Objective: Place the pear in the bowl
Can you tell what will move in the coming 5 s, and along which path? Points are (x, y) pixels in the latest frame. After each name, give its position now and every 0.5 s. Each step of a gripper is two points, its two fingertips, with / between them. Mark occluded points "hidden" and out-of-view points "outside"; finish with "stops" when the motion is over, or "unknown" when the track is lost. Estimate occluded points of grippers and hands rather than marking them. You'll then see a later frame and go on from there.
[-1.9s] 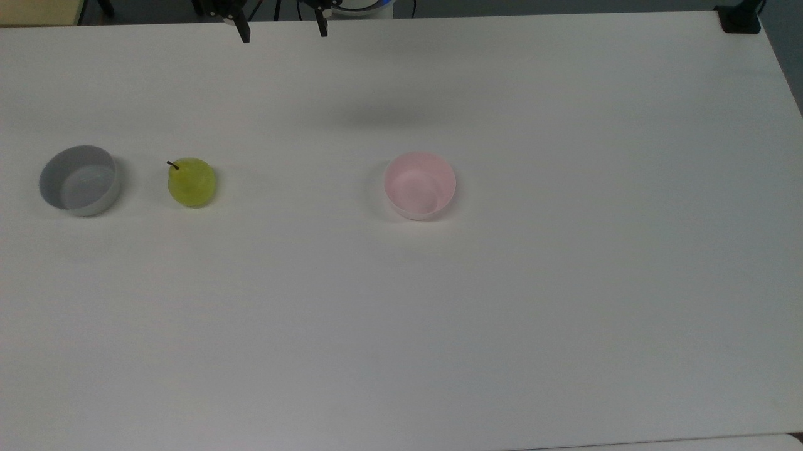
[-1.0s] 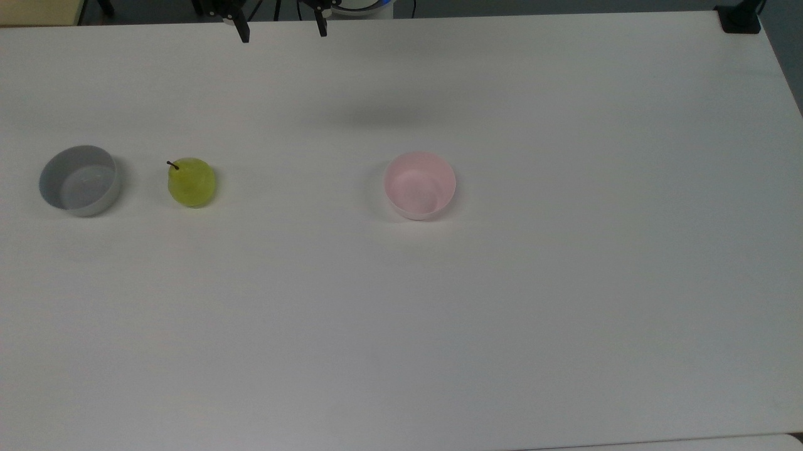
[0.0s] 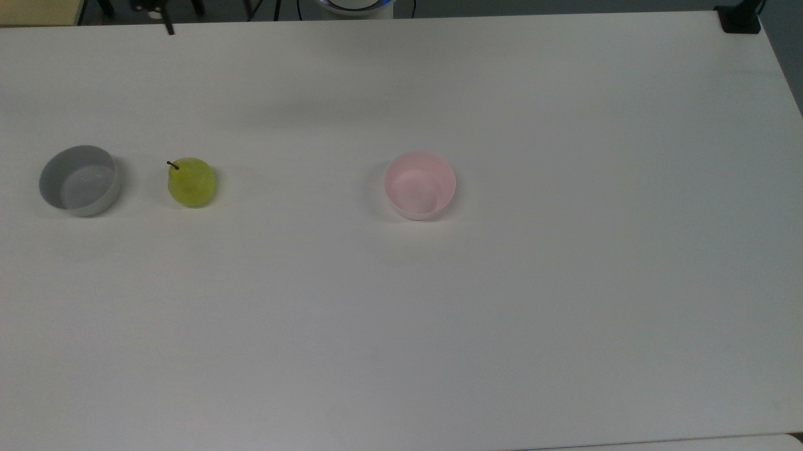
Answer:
green pear: (192, 183) (192, 183) (192, 183) (192, 183) (192, 183) (192, 183) (193, 163) (177, 102) (191, 63) (252, 58) (309, 66)
gripper: (177, 31)/(249, 19) (97, 43)/(171, 36) (109, 113)/(174, 106) (133, 153)/(192, 150) (156, 179)/(213, 175) (168, 185)/(207, 182) (169, 174)/(207, 170) (153, 103)/(194, 97) (163, 62)/(207, 60) (228, 53)/(275, 49) (284, 72)/(330, 64)

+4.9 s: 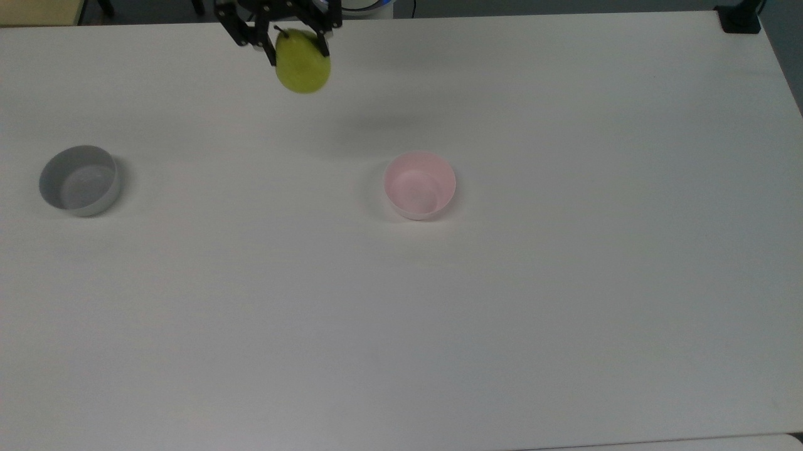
green pear: (302, 61) (354, 99) (397, 141) (419, 172) (423, 184) stops
gripper: (277, 63)/(323, 56) (334, 110)/(377, 100) (376, 148)/(415, 137) (403, 185)/(440, 176) (406, 194)/(441, 186) (394, 193)/(447, 183) (385, 185)/(442, 179) (318, 96)/(383, 97) (265, 51)/(334, 57) (236, 35)/(306, 39) (224, 42)/(296, 45)

